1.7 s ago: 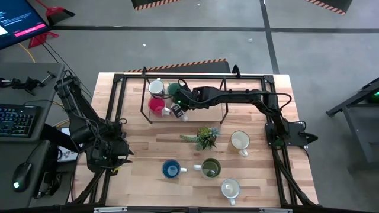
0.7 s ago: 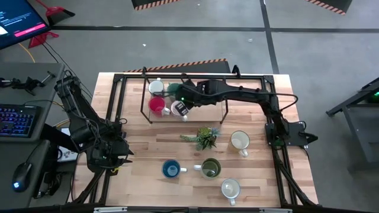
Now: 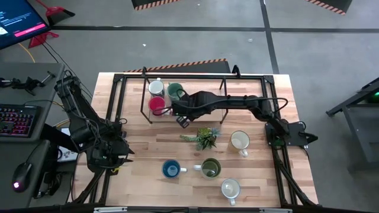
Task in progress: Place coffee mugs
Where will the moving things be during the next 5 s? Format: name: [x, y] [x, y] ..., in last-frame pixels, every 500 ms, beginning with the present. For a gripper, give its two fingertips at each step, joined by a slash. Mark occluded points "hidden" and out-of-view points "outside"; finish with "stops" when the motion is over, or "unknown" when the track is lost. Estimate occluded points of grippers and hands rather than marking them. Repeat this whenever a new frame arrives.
robot's left gripper: [134, 154]/[133, 160] [134, 154]/[133, 161] [134, 154]/[133, 161] [134, 154]/[133, 161] [134, 154]/[133, 160] [134, 154]/[133, 160] [134, 154]/[133, 160] [134, 154]/[133, 161] [137, 152]/[136, 159] [142, 147]/[143, 153] [140, 153]/[142, 158]
robot's right gripper: [191, 113]/[193, 111] [190, 113]/[192, 111] [188, 112]/[189, 110] [184, 111]/[186, 109] [183, 112]/[185, 110] [192, 111]/[194, 110] [202, 113]/[203, 111] [221, 119]/[222, 117] [241, 131]/[242, 129] [243, 133]/[247, 128] [245, 132]/[249, 127]

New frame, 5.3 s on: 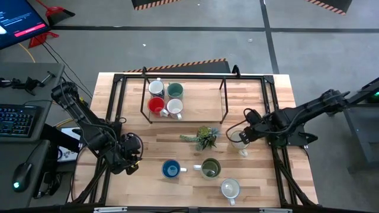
yellow mug with white interior: [240, 142] [240, 142] [240, 142] [239, 143] [229, 136] [211, 116] [199, 103] [205, 98] [209, 98] stops
robot's right gripper: [244, 131]/[249, 128] [242, 137]/[247, 132] [240, 139]/[245, 134] [241, 135]/[241, 135] [235, 126]/[235, 126] [217, 103]/[217, 103] [204, 96]/[204, 96] [206, 90]/[206, 90] [207, 88]/[207, 88] [204, 94]/[204, 94] [201, 95]/[201, 95]

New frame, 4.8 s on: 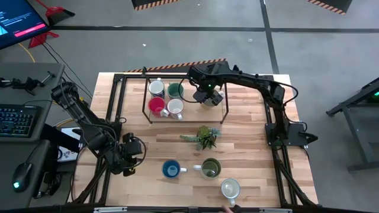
robot's right gripper: [202, 96]/[202, 96] [200, 98]/[200, 98] [199, 99]/[199, 99] [196, 101]/[196, 101] [197, 101]/[197, 101] [197, 99]/[195, 97] [197, 96]/[194, 93] [206, 102]/[204, 98] [204, 110]/[204, 106] [212, 108]/[212, 104] [217, 118]/[218, 114]

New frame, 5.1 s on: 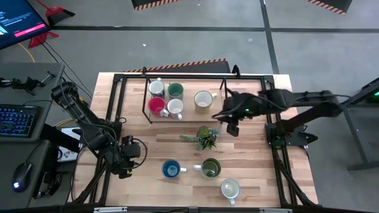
yellow mug with white interior: [204, 102] [204, 102] [204, 102] [202, 101] [200, 99] [198, 96] [195, 93] stops
robot's right gripper: [218, 119]/[219, 115] [215, 113]/[217, 110] [213, 111]/[216, 108] [210, 108]/[213, 105] [205, 105]/[207, 103] [204, 102]/[206, 100] [203, 97]/[206, 95] [202, 96]/[204, 93] [209, 87]/[212, 85] [200, 113]/[200, 109] [223, 143]/[223, 139]

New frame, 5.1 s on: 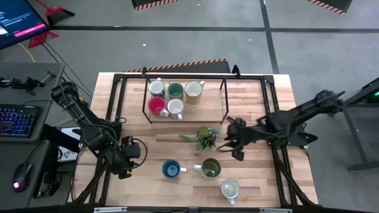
robot's left gripper: [139, 158]/[139, 164] [140, 157]/[140, 163] [154, 162]/[153, 168] [162, 146]/[161, 153] [165, 148]/[162, 156] [169, 155]/[168, 162] [175, 159]/[174, 166] [177, 159]/[176, 166] [177, 161]/[175, 167] [176, 163]/[175, 166] [176, 166]/[176, 166]
robot's right gripper: [224, 144]/[224, 140] [230, 140]/[229, 136] [237, 137]/[235, 133] [237, 137]/[235, 134] [236, 138]/[234, 135] [235, 140]/[234, 137] [237, 143]/[235, 140] stops

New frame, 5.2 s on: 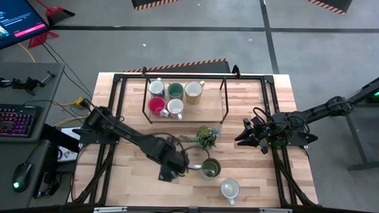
blue mug with white handle: [171, 170] [188, 133] [201, 111] [199, 112] [196, 114] [194, 114] [192, 111] stops
robot's left gripper: [175, 161]/[175, 161] [184, 125]/[184, 125] [197, 103]/[197, 103] [199, 108]/[199, 108] [199, 105]/[199, 105] [199, 108]/[199, 108] [198, 105]/[198, 105] stops

